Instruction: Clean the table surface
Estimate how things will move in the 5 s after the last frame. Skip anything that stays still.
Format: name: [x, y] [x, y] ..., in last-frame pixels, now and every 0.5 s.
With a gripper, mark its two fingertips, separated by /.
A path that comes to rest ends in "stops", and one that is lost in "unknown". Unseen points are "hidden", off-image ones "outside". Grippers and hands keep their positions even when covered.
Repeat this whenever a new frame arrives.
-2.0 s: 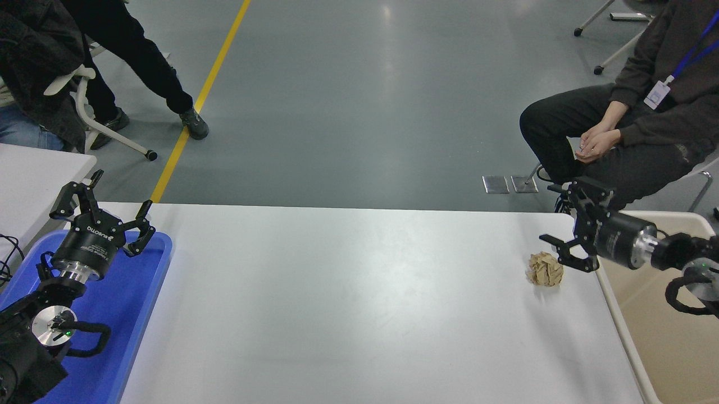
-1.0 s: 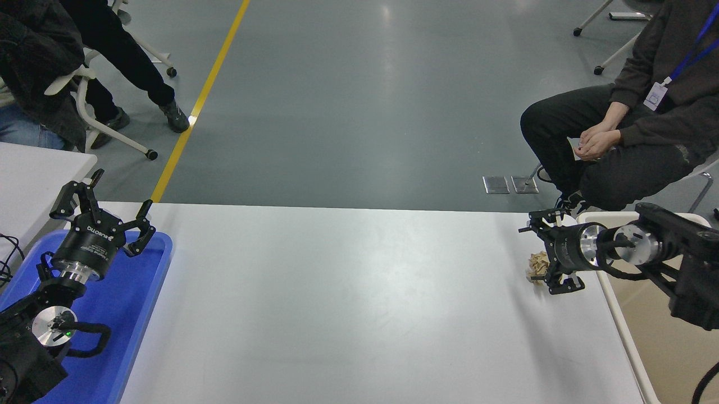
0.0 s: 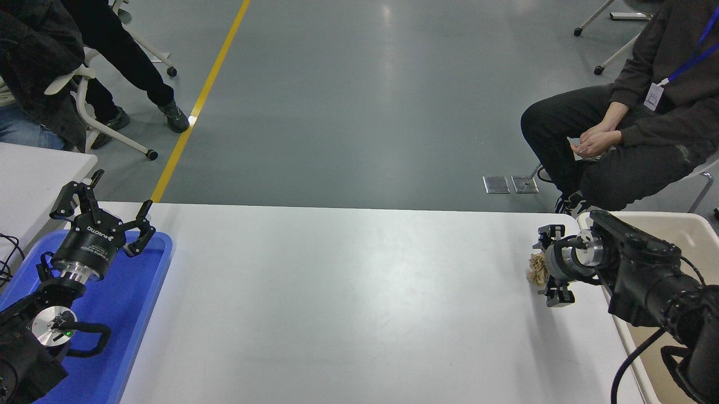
crumpled brown paper ball: [545, 269] [545, 269] [544, 269] [543, 266] [543, 266] [545, 269] [548, 255] [557, 238] [573, 212] [634, 174] [677, 155]
robot's right gripper: [537, 246]/[540, 287] [535, 241]/[537, 281] [546, 238]/[548, 279] [536, 244]/[539, 274] [536, 241]/[539, 281] [538, 258]/[540, 275] [542, 254]/[542, 254] [545, 238]/[545, 238] [565, 217]/[565, 217] [619, 179]/[619, 179] [711, 160]/[711, 160]

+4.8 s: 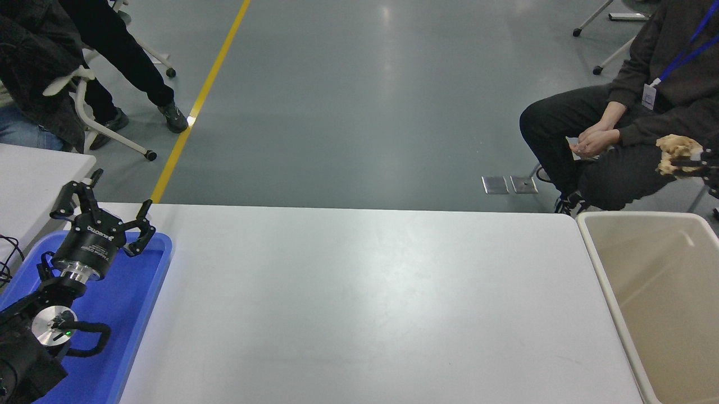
crumpled brown paper ball: [677, 155] hidden hidden hidden [707, 279] [697, 292] hidden hidden hidden hidden hidden
robot's right gripper: [675, 162]/[675, 162] outside outside outside [700, 283]/[700, 283] [692, 277]/[694, 308] [693, 275]/[696, 321] [693, 273]/[696, 319] [692, 248]/[680, 292] [664, 184]/[626, 220] [620, 157]/[575, 186]

